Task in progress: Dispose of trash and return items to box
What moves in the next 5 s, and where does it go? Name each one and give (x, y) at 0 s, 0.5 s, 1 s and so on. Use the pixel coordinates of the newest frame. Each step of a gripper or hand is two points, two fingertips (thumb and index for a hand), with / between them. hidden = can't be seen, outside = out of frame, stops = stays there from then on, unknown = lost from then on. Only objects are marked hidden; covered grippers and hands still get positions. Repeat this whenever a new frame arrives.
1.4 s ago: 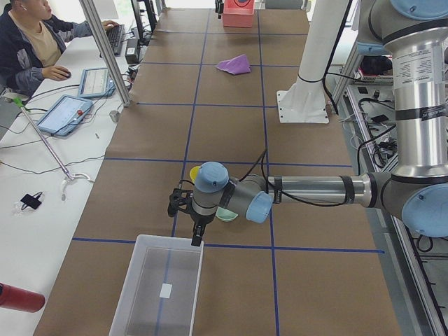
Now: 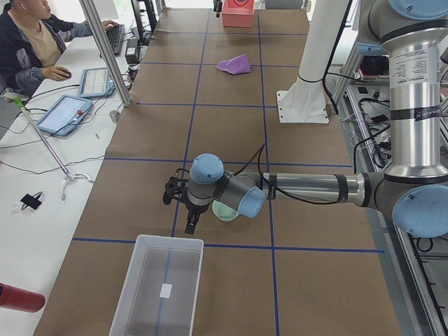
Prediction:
yellow cup: hidden hidden hidden (198, 177) (195, 175) (192, 174) (188, 177) (180, 210) (171, 243) (170, 257) (173, 261)
robot's left gripper: (187, 225)/(192, 203) (180, 200)/(186, 179) (182, 190)/(188, 172) (195, 188)/(201, 172) (197, 191)/(201, 180) (197, 181)/(197, 181) (184, 182)/(184, 181) (166, 221)/(166, 221) (161, 257)/(162, 257) (163, 273)/(164, 273) (169, 272)/(169, 271)
robot's right gripper: (215, 21)/(212, 15) (216, 21)/(213, 15) (215, 21)/(212, 15) (215, 22)/(212, 16) (215, 22)/(213, 16) (215, 22)/(213, 16) (216, 23)/(213, 18) (215, 26)/(213, 21) (215, 29)/(212, 24) stops

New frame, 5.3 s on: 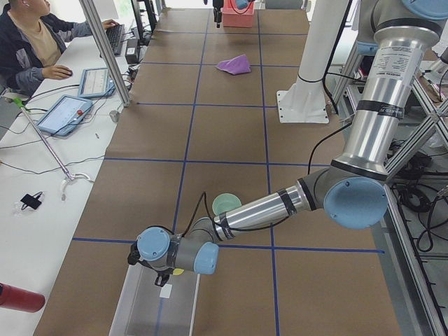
robot's left gripper: (170, 273)/(171, 272) (162, 272)/(170, 254) (152, 243)/(163, 218) (183, 215)/(192, 195) (207, 219)/(215, 201) (209, 229)/(216, 211) (213, 227)/(220, 211) (218, 218)/(219, 215) (218, 208)/(218, 207) (188, 216)/(189, 215) (155, 249)/(155, 248)
robot's right gripper: (216, 31)/(213, 26) (216, 33)/(214, 27) (217, 38)/(215, 33) (217, 41)/(216, 36) (217, 42)/(215, 37) (217, 43)/(216, 37) (218, 44)/(217, 39) stops

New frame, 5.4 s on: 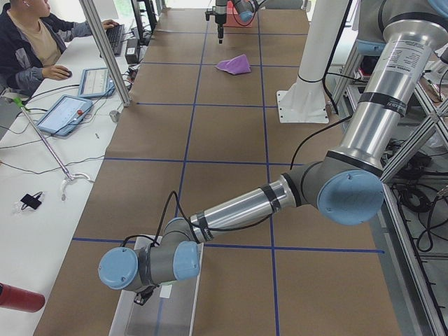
pale green bowl: hidden hidden (164, 291) (162, 300) (161, 302) stops
hand on the left: (64, 68)/(71, 73) (64, 68)/(71, 73) (64, 68)/(71, 73) (64, 69)/(71, 73) (64, 69)/(71, 73) (54, 58)/(59, 61) (33, 39)/(36, 38) (13, 20)/(13, 15) (2, 10)/(1, 3) outside outside
hand on the right: (113, 27)/(119, 24) (113, 27)/(119, 24) (113, 27)/(119, 24) (113, 27)/(119, 24) (113, 27)/(118, 23) (95, 26)/(98, 21) (61, 23)/(61, 16) (27, 20)/(23, 11) (9, 18)/(3, 8) outside outside
robot's left gripper: (156, 283)/(157, 282) (163, 305)/(163, 304) (163, 313)/(163, 312) (153, 327)/(153, 326) (157, 327)/(156, 327) (160, 316)/(160, 315) (163, 317)/(163, 314) (161, 320)/(156, 293) (139, 277)/(136, 249) (148, 227)/(147, 203) (163, 197)/(160, 175)
robot's right gripper: (219, 47)/(218, 42) (219, 47)/(217, 42) (219, 48)/(217, 42) (219, 48)/(217, 42) (219, 48)/(217, 43) (219, 49)/(217, 44) (219, 49)/(217, 44) (219, 49)/(217, 44) (218, 52)/(217, 46) (221, 60)/(221, 54) (230, 65)/(230, 59)

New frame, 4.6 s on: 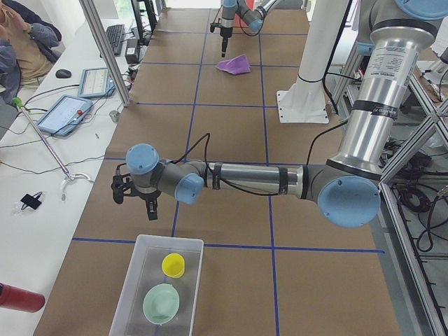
purple cloth: (234, 65) (235, 65) (236, 65) (234, 61) (233, 45) (234, 20) (236, 4) (240, 4) (243, 7) (242, 10) (242, 12)
robot's left gripper: (153, 217)/(151, 194) (164, 195)/(161, 174) (171, 183)/(167, 163) (175, 174)/(172, 155) (185, 167)/(182, 149) (194, 167)/(192, 149) (193, 169)/(191, 151) (194, 171)/(192, 152) (194, 171)/(192, 153) (194, 171)/(192, 153) (199, 178)/(200, 159)
robot's right gripper: (222, 61)/(222, 55) (232, 66)/(233, 60) (240, 64)/(240, 61) (239, 58)/(239, 58) (231, 37)/(231, 37) (230, 8)/(230, 8) outside outside (241, 1)/(241, 1) (241, 2)/outside outside

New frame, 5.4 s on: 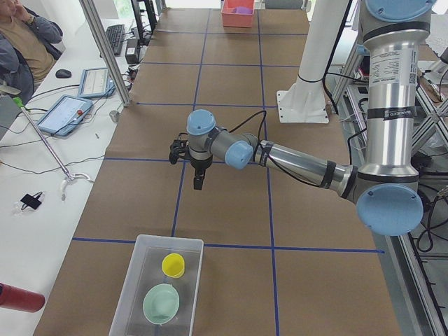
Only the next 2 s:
hand on the left: (16, 8)/(13, 1) (16, 8)/(13, 1) (16, 9)/(13, 1) (17, 12)/(15, 1) (36, 65)/(40, 66)
robot's left gripper: (199, 189)/(203, 170) (194, 208)/(201, 188) (194, 211)/(201, 190) (194, 224)/(199, 202) (197, 227)/(202, 204)
robot's right gripper: (220, 4)/outside (217, 11)/(217, 5) stops

